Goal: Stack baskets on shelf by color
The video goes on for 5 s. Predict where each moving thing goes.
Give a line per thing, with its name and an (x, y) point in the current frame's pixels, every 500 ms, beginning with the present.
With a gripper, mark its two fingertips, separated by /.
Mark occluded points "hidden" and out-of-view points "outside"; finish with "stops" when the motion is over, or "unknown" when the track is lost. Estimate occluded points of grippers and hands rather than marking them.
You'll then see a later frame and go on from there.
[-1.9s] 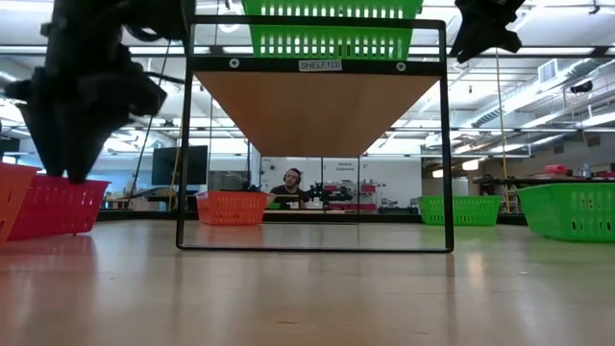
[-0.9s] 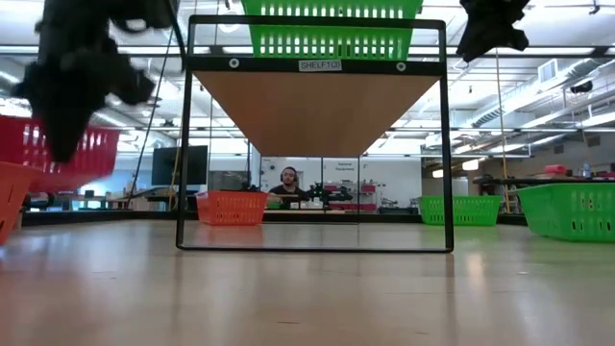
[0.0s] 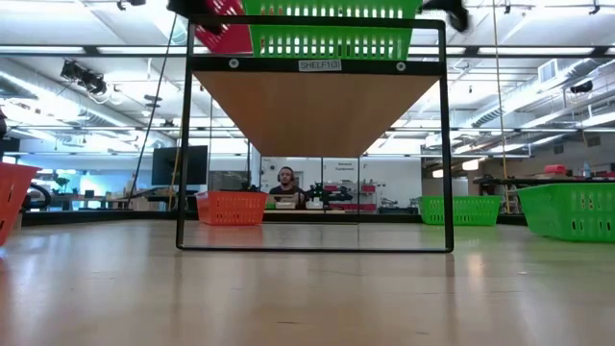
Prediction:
red plastic basket: (263, 17) (276, 21) (275, 30) (281, 35) (288, 36) (294, 36) (297, 37) (308, 39) (317, 44) (321, 54) (321, 58)
robot's left gripper: (221, 36)/(221, 36) (242, 34)/(241, 34) (226, 52)/(226, 52) (226, 58)/(226, 59) (228, 81)/(228, 81) (243, 56)/(243, 56) (252, 49)/(250, 50) (266, 20)/(258, 26) (240, 6)/(237, 13) (230, 4)/(234, 5) (230, 5)/(235, 4)
robot's right gripper: outside/(404, 9) outside outside/(321, 6) outside/(321, 7) (295, 6)/(303, 23) (294, 20)/(302, 35) (306, 37)/(311, 43) (319, 51)/(319, 51) (339, 67)/(340, 68) (344, 64)/(345, 65) (350, 68)/(350, 69)

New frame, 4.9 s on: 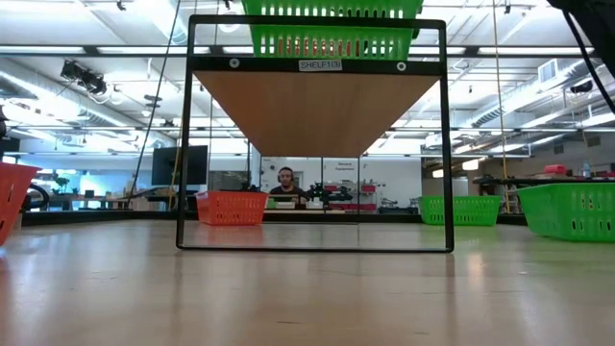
robot's left gripper: (230, 5)/(235, 4) (227, 6)/(232, 4) (223, 5)/(228, 4) (224, 5)/(229, 3) (224, 5)/(229, 3) (224, 5)/(229, 3) (222, 7)/(227, 5) (204, 90)/(204, 88) (215, 141)/(211, 139) (217, 169)/(215, 168) (215, 199)/(214, 200)
robot's right gripper: (352, 65)/(353, 66) (341, 85)/(342, 86) (350, 88)/(351, 89) (348, 88)/(353, 89) (342, 86)/(349, 88) (345, 102)/(353, 103) (341, 100)/(350, 102) (371, 50)/(379, 54) (421, 4)/(428, 8) outside/(435, 1) outside/(429, 1)

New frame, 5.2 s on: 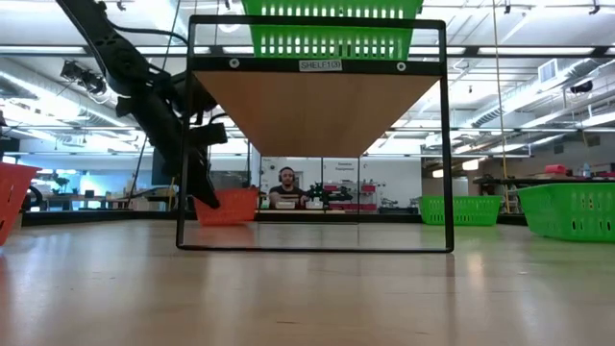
orange plastic basket: (225, 207) (218, 175) (227, 121) (260, 31) (291, 24) (305, 29) (306, 30) (309, 25) (311, 10) stops
robot's left gripper: (215, 204)/(214, 206) (192, 208)/(192, 208) (198, 126)/(198, 126) (228, 37)/(227, 37) (249, 36)/(248, 36) (260, 58)/(260, 58) (256, 61)/(256, 61) (268, 45)/(267, 46) (275, 19)/(271, 20) outside outside
robot's right gripper: outside outside/(430, 2) (425, 1)/(431, 5) (428, 6)/(433, 10) outside outside outside/(343, 10) (324, 17)/(338, 34) (337, 30)/(337, 30) (349, 34)/(350, 34) (347, 37)/(347, 37)

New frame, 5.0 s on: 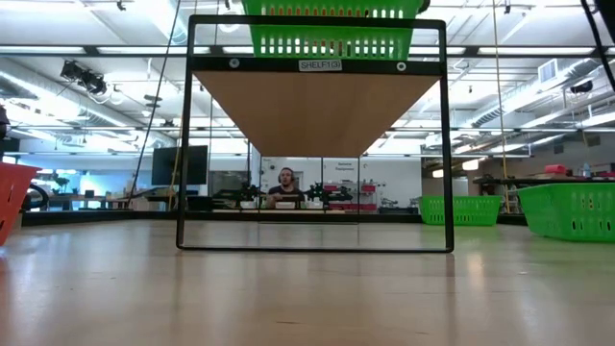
orange plastic basket: (311, 8) (298, 37) (311, 54) (310, 55) (306, 55) (313, 60) hidden hidden hidden hidden hidden
robot's left gripper: outside outside outside outside outside outside outside outside (235, 20)/(237, 11) (230, 9)/outside outside
robot's right gripper: (347, 37)/(347, 37) (336, 73)/(337, 73) (352, 76)/(353, 77) (350, 76)/(351, 76) (344, 74)/(352, 76) (342, 73)/(353, 76) (344, 81)/(362, 84) (388, 73)/(405, 75) (458, 114)/(474, 112) (479, 168)/(494, 168) (472, 188)/(487, 187)

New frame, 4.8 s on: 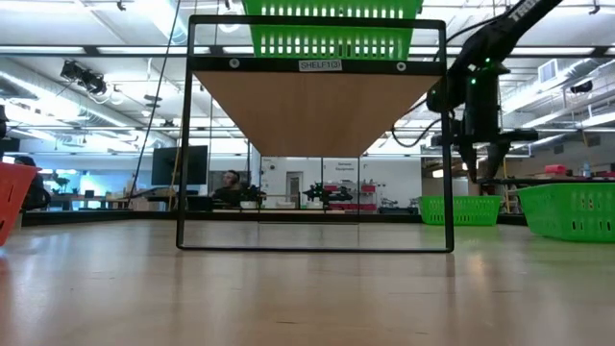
green plastic basket: (460, 210) (460, 210) (460, 210) (460, 201) (461, 203) (462, 205) (464, 207) (441, 161) (401, 83) (361, 6) (341, 1)
robot's left gripper: (225, 1)/outside outside (222, 2)/outside outside outside outside outside outside outside outside outside
robot's right gripper: (474, 181)/(489, 180) (451, 183)/(464, 184) (452, 184)/(455, 182) (457, 206)/(459, 204) (453, 197)/(456, 195) (453, 187)/(455, 184) (469, 212)/(471, 207) (476, 208)/(476, 208) (434, 95)/(434, 95) outside outside

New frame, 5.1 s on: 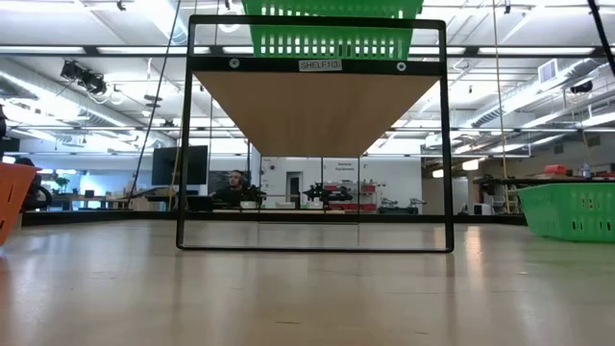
green plastic basket: (336, 0) (332, 4) (332, 14) (334, 19) (334, 22) (333, 26) (327, 32) (323, 34) (332, 35) (325, 33) (318, 32)
green plastic basket: (332, 31) (332, 31) (332, 31) (332, 31) (332, 31) (332, 31) (329, 34) (324, 35) (333, 32) (326, 33) (319, 33)

